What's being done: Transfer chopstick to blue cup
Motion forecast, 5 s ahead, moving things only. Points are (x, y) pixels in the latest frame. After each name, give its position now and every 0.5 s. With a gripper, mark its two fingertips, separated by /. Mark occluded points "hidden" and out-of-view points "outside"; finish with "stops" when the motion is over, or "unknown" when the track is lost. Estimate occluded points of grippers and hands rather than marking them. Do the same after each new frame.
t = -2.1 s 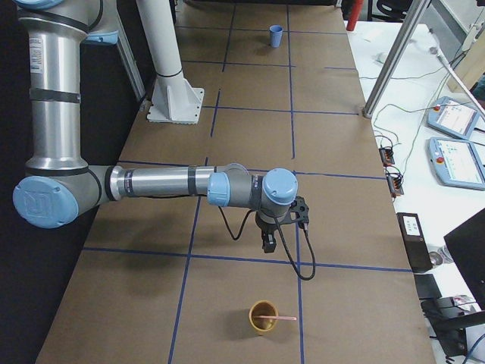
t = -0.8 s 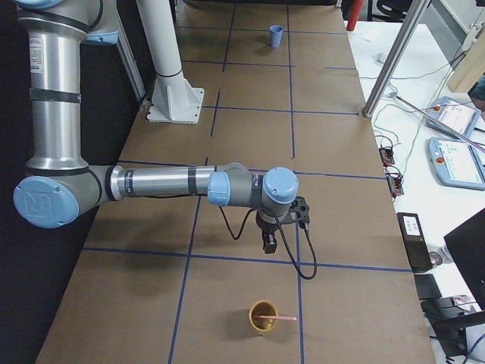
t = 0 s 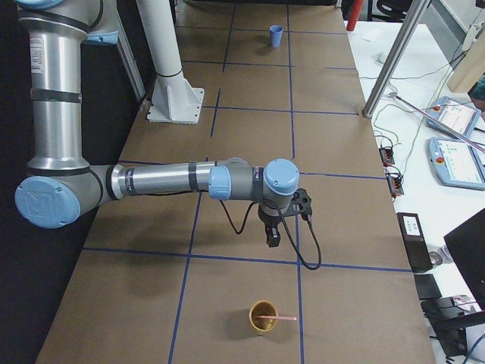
blue cup: (276, 36) (276, 36) (276, 36) (278, 38) (287, 49) (280, 69) (273, 89) (270, 94) (268, 97) stops
robot's left gripper: outside (279, 14)/(277, 20) (279, 22)/(278, 28) (279, 31)/(278, 35) (286, 46)/(286, 47) (284, 71)/(284, 72) (272, 90)/(272, 91) (266, 95)/(266, 96) (269, 85)/(270, 89) (287, 50)/(291, 53) (292, 42)/(297, 45)
robot's right gripper: (264, 216)/(270, 242) (265, 214)/(270, 240) (266, 213)/(271, 238) (266, 212)/(271, 238) (266, 211)/(272, 236) (268, 207)/(274, 233) (268, 206)/(274, 231) (268, 205)/(274, 230) (268, 205)/(274, 230) (272, 220)/(277, 246) (281, 282)/(280, 315)

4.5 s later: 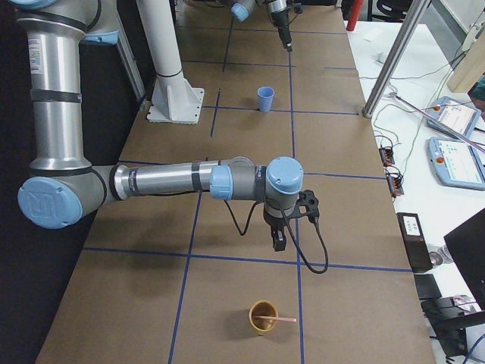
pink chopstick: (274, 318) (274, 318) (274, 318) (274, 318) (275, 318) (275, 318) (275, 315) (279, 302) (298, 255) (304, 155) (298, 83)
robot's left gripper: (286, 51)/(290, 54) (292, 42)/(297, 45) stops
robot's right gripper: (271, 218)/(276, 244) (280, 279)/(280, 312) (282, 304)/(277, 336) (280, 308)/(275, 336) (284, 310)/(281, 331) (289, 314)/(287, 325) (291, 312)/(291, 315) (293, 295)/(293, 299) (316, 212)/(316, 215) (323, 113)/(324, 115) (304, 72)/(305, 74)

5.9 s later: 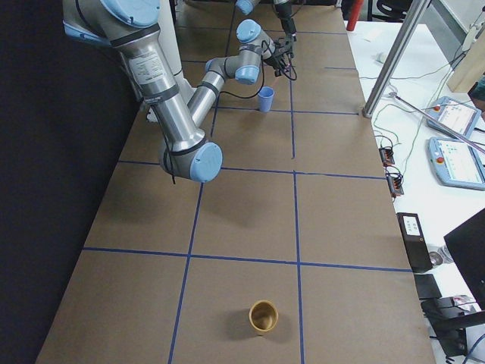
pink chopstick: (281, 75) (268, 87) hidden hidden hidden (268, 94) stops
robot's left gripper: (290, 40)/(295, 43) (291, 40)/(295, 43) (290, 40)/(294, 43) (287, 35)/(287, 42) (287, 13)/(285, 21) outside/(285, 3) outside outside outside stops
robot's right gripper: (283, 75)/(283, 77) (271, 82)/(271, 83) (272, 74)/(273, 84) (283, 89)/(285, 106) (295, 154)/(304, 174) (286, 208)/(296, 233) (280, 224)/(288, 250) (279, 226)/(286, 252) (276, 230)/(285, 255) (266, 231)/(275, 257) (267, 229)/(272, 255)

